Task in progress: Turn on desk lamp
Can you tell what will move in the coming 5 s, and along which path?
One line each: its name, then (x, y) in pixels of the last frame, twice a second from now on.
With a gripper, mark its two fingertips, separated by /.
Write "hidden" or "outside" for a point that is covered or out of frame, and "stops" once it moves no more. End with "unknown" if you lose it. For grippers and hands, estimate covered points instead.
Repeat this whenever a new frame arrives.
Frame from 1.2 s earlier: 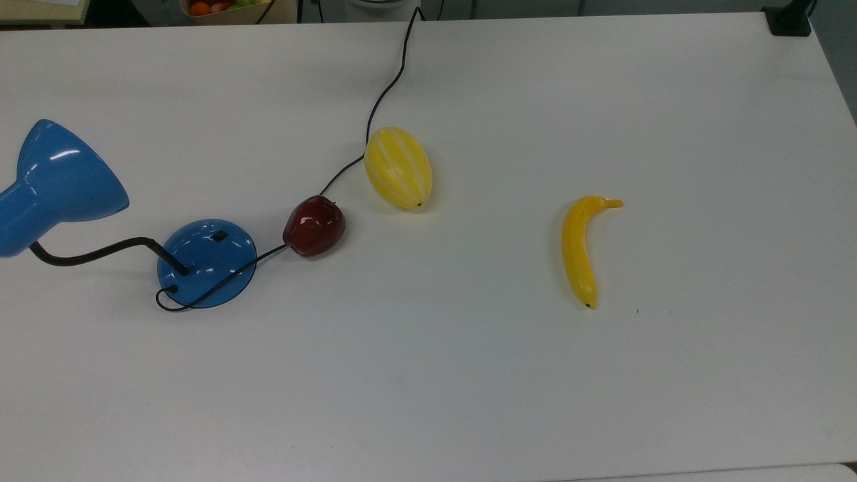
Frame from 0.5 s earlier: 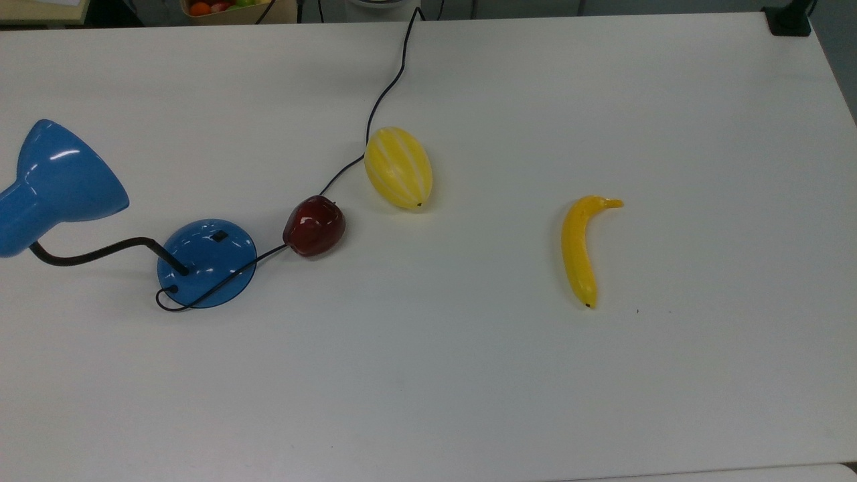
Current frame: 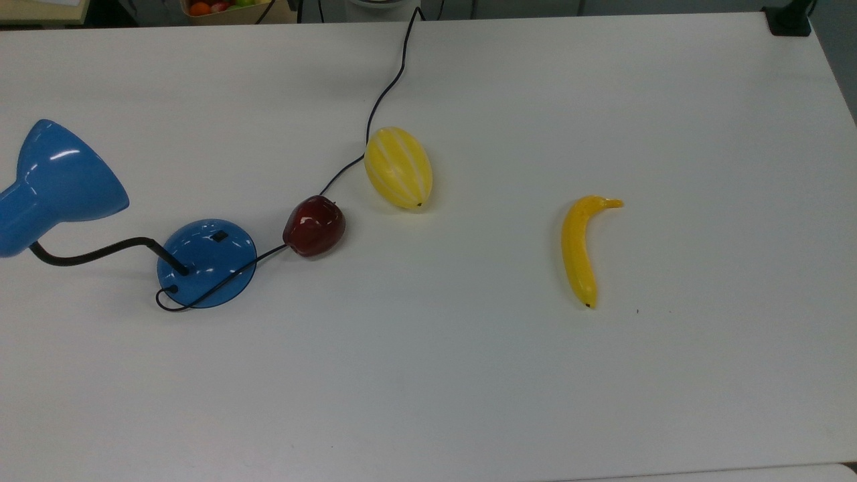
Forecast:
gripper: outside/(292, 4) (237, 22)/(246, 23) (229, 55)/(230, 55) (211, 136)/(212, 137) (201, 189)/(202, 189) (206, 210)/(207, 210) (209, 226)/(210, 226) (219, 231)/(219, 231) (217, 237)/(218, 237) stops

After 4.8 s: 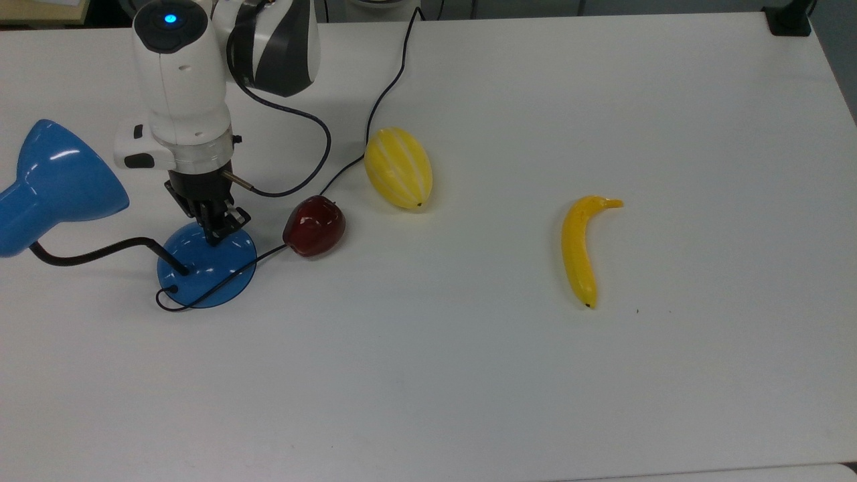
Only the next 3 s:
gripper: (217, 240)/(217, 241) (217, 241)/(217, 242) (214, 246)/(214, 246) (214, 215)/(215, 216) (297, 109)/(298, 109) (307, 17)/(331, 21) outside

